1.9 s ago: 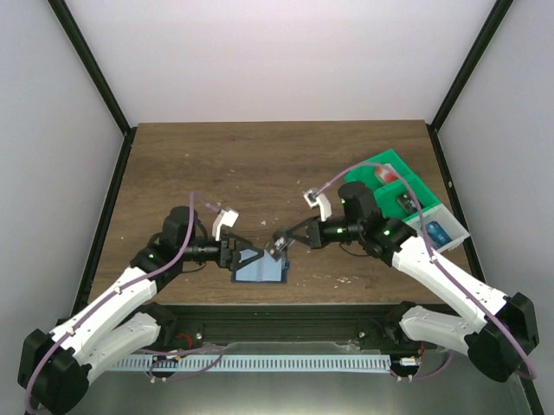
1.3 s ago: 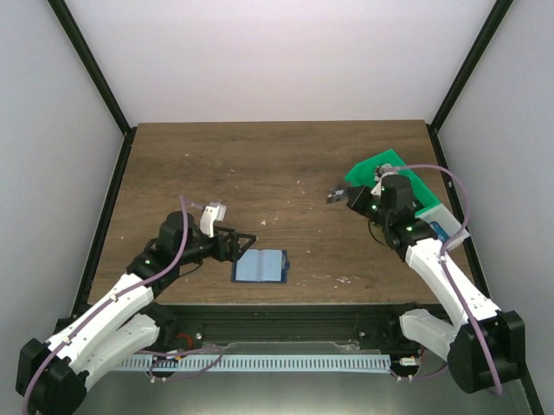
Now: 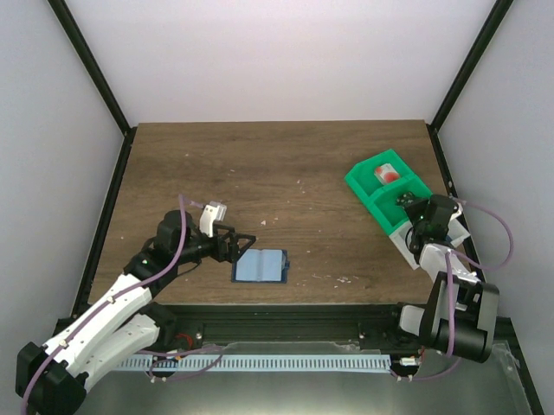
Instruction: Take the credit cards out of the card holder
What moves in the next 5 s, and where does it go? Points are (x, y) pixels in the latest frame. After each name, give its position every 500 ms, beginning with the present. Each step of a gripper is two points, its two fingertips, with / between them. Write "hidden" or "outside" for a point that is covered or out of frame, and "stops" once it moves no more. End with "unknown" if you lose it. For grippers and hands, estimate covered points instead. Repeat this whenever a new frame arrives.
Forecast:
robot's right gripper: (419, 202)/(419, 202) (423, 200)/(423, 200) (423, 195)/(423, 195) (422, 193)/(422, 193) (423, 191)/(424, 193) (427, 194)/(427, 194) (425, 189)/(425, 190) (404, 192)/(404, 192) (396, 203)/(396, 203) stops

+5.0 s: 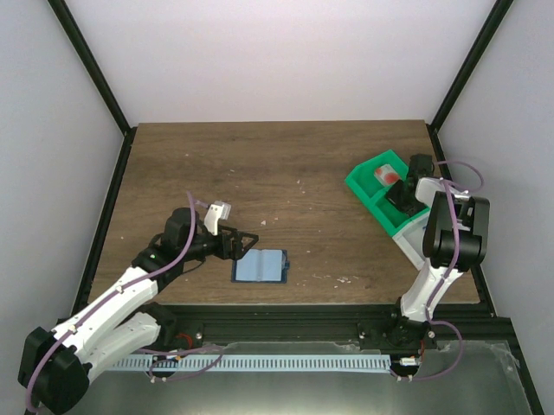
robot's left gripper: (237, 231)/(257, 238) (237, 231)/(257, 238) (230, 237)/(253, 237) (241, 257)/(258, 253) (240, 265)/(257, 260) (245, 264)/(260, 258) (253, 265)/(266, 259) (234, 254)/(252, 247) (239, 262)/(256, 256) (248, 261)/(259, 256) (255, 259)/(257, 258)
robot's right gripper: (396, 203)/(396, 203) (398, 202)/(398, 202) (398, 184)/(399, 185) (352, 198)/(357, 201) (294, 249)/(300, 251) (277, 268)/(281, 268) stops

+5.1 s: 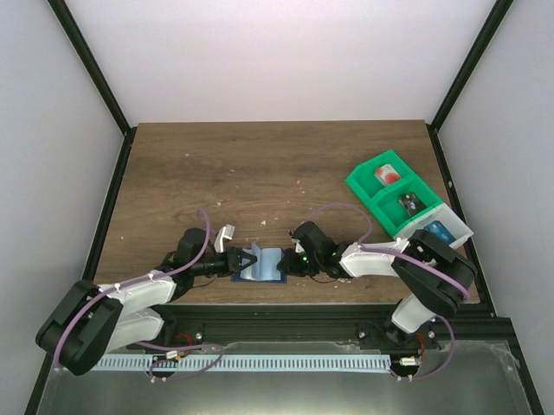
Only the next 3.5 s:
robot's left gripper: (256, 259)/(256, 259) (257, 267)/(258, 267) (240, 254)/(248, 251) (244, 260)/(248, 259) (244, 261)/(248, 260) (235, 251)/(249, 248) (212, 211)/(235, 211) (201, 208)/(221, 213)
robot's right gripper: (278, 267)/(280, 267) (278, 267)/(280, 267) (277, 265)/(283, 266) (274, 268)/(279, 269) (268, 267)/(271, 268) (288, 254)/(296, 255) (310, 223)/(336, 229) (329, 216)/(354, 222)

